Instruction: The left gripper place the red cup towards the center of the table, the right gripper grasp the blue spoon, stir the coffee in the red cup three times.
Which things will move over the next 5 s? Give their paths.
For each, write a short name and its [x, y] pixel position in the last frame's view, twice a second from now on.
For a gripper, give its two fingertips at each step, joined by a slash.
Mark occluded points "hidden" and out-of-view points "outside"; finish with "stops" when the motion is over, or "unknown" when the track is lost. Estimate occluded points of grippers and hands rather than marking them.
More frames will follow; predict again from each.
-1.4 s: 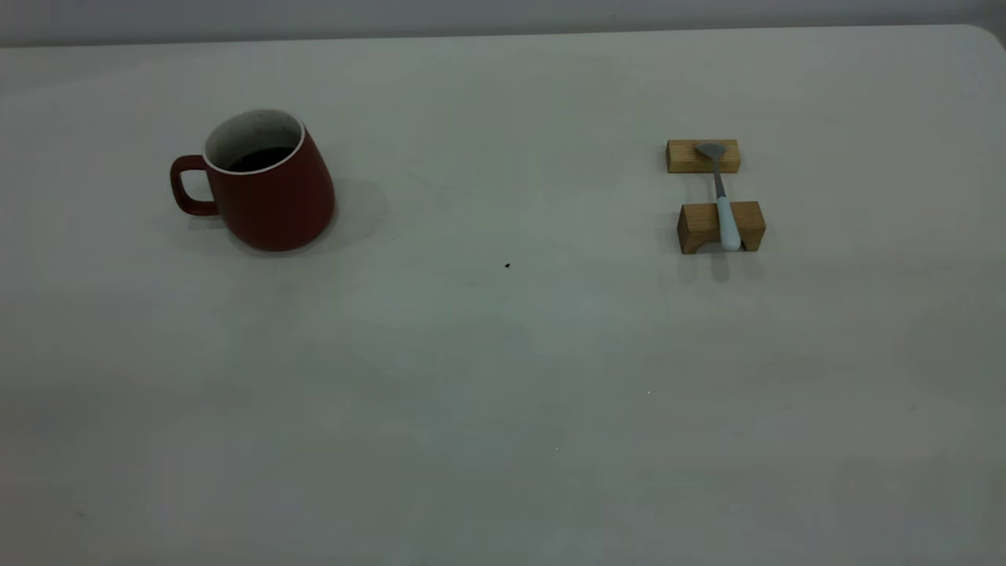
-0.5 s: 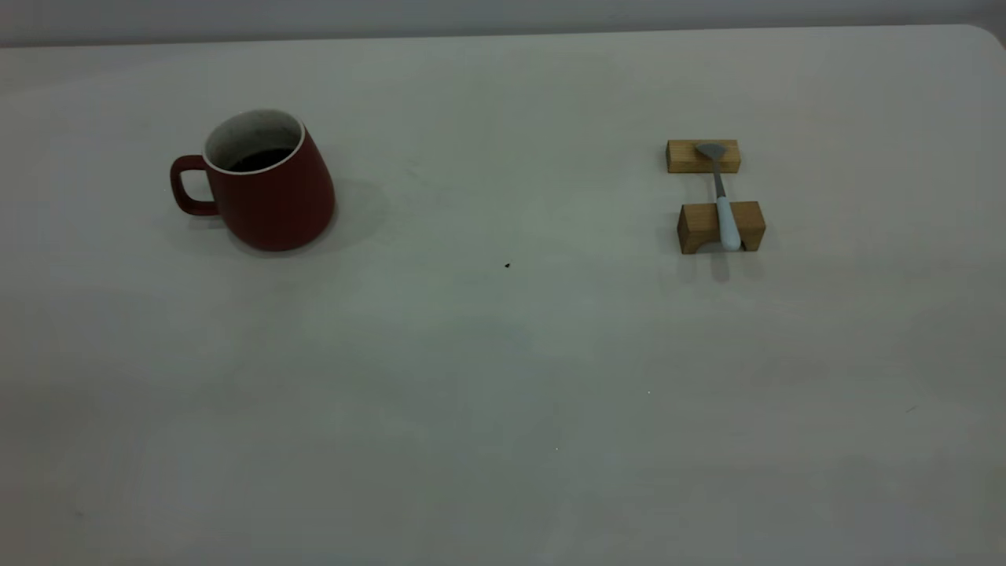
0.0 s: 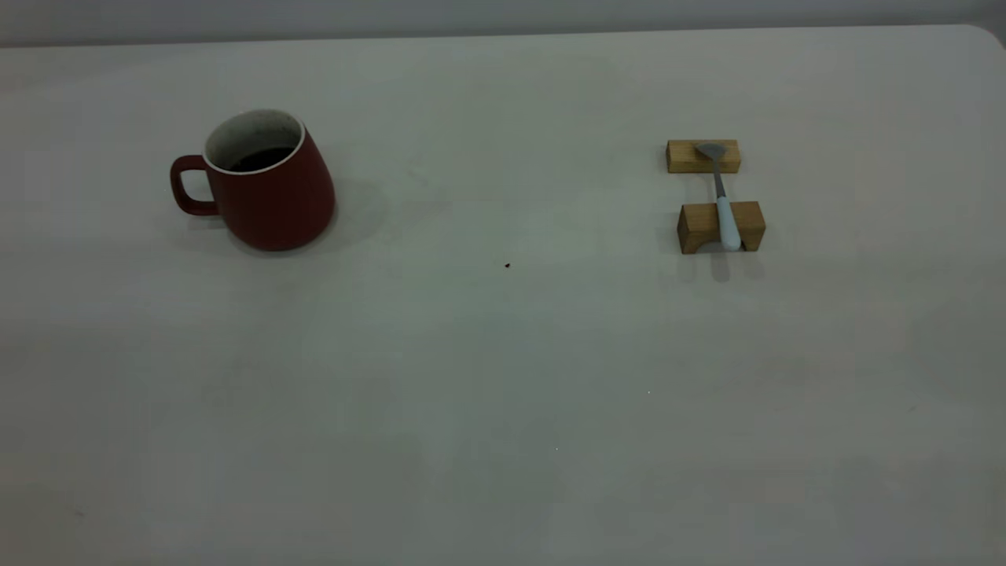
red cup: [262, 179] [262, 179] [262, 179] [262, 179] [262, 179] [263, 179] [276, 176] [350, 188] [428, 203] [454, 208] [454, 208]
robot's left gripper: outside outside outside/[30, 70] [116, 89]/[136, 135] [158, 132]/[158, 180] [191, 138]/[190, 185] [204, 155]/[204, 173] [276, 162]/[275, 181] [370, 176]/[368, 196] [396, 164]/[390, 208] outside

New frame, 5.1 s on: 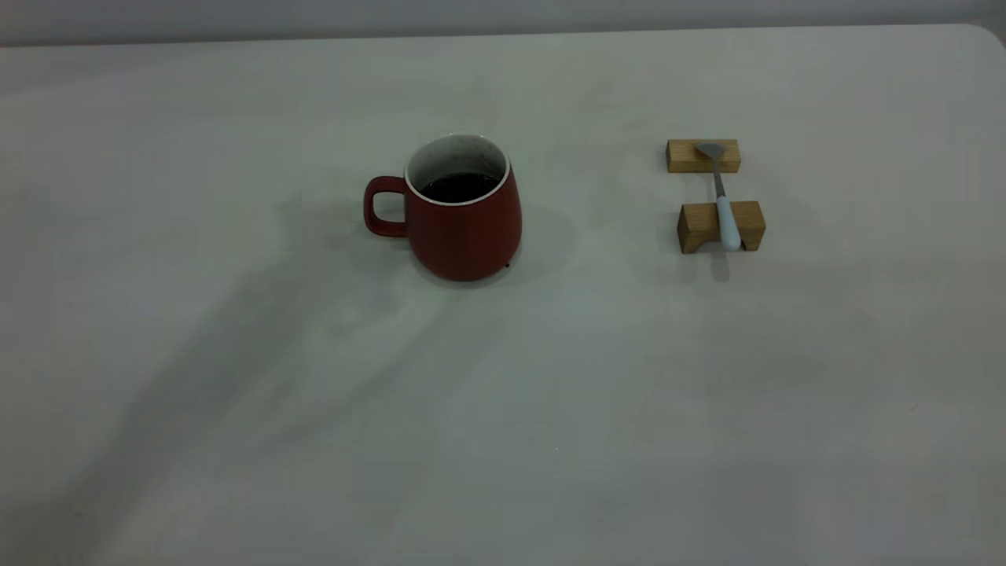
robot's right gripper: outside outside outside outside outside outside outside outside [837, 130]/[921, 129] [713, 213]/[783, 203] [711, 245]/[779, 232]

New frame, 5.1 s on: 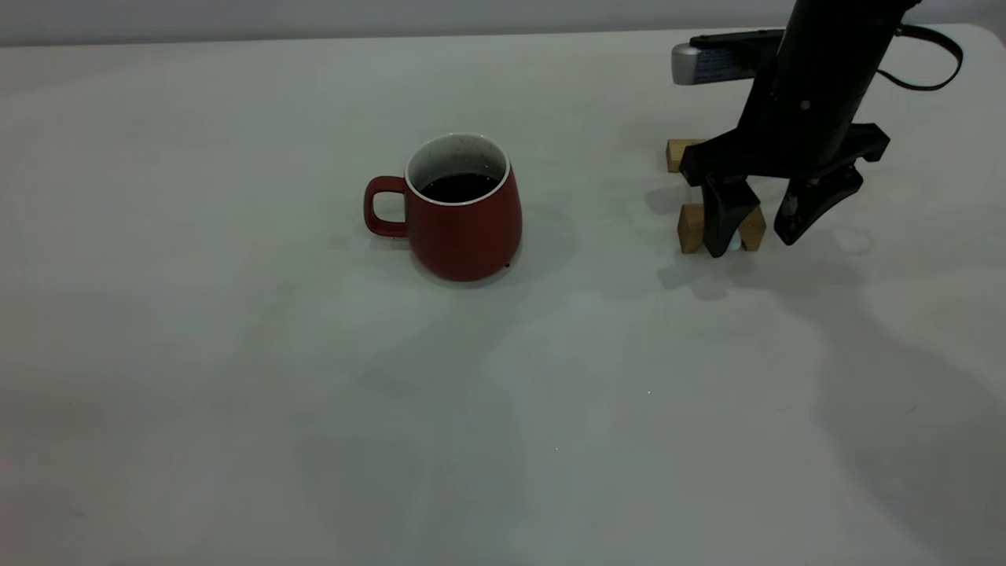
blue-handled spoon: [722, 197] hidden hidden hidden hidden hidden [450, 136] [461, 148] [460, 167] [457, 165] [452, 171]
robot's right gripper: [710, 246]/[777, 233] [713, 247]/[765, 237] [739, 236]/[754, 234] [564, 6]/[581, 20] outside outside [382, 65]/[375, 75] [435, 61]/[431, 73] [392, 79]/[389, 91] [426, 97]/[422, 107] [395, 78]/[395, 94]

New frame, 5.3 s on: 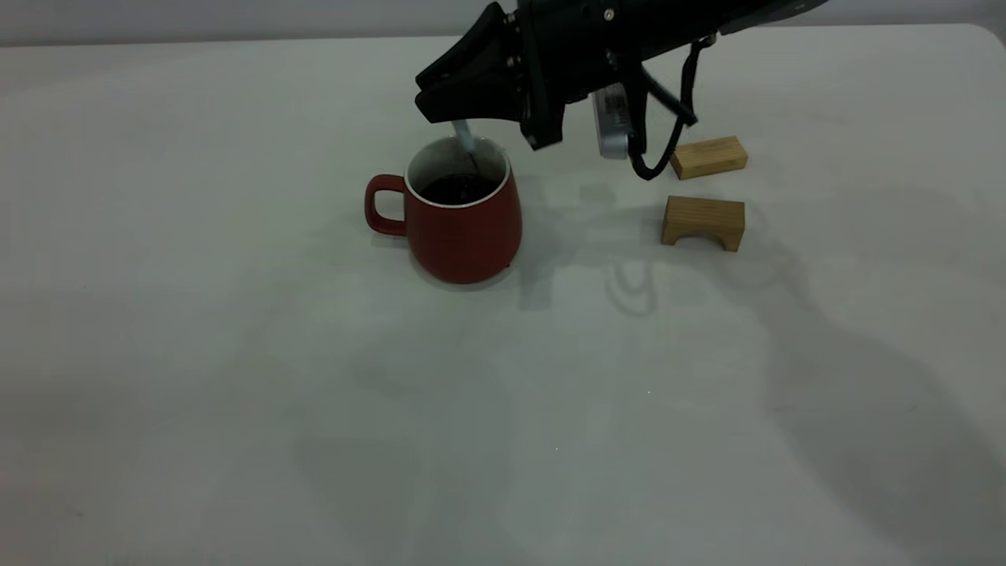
blue-handled spoon: [476, 171] [439, 177] [464, 176] [459, 177] [455, 178] [469, 208] stops
robot's right gripper: [426, 94]/[426, 108] [379, 98]/[380, 114] [413, 100]/[416, 116] [415, 113]/[420, 131] [407, 98]/[411, 118] [402, 92]/[415, 141] outside outside outside outside outside

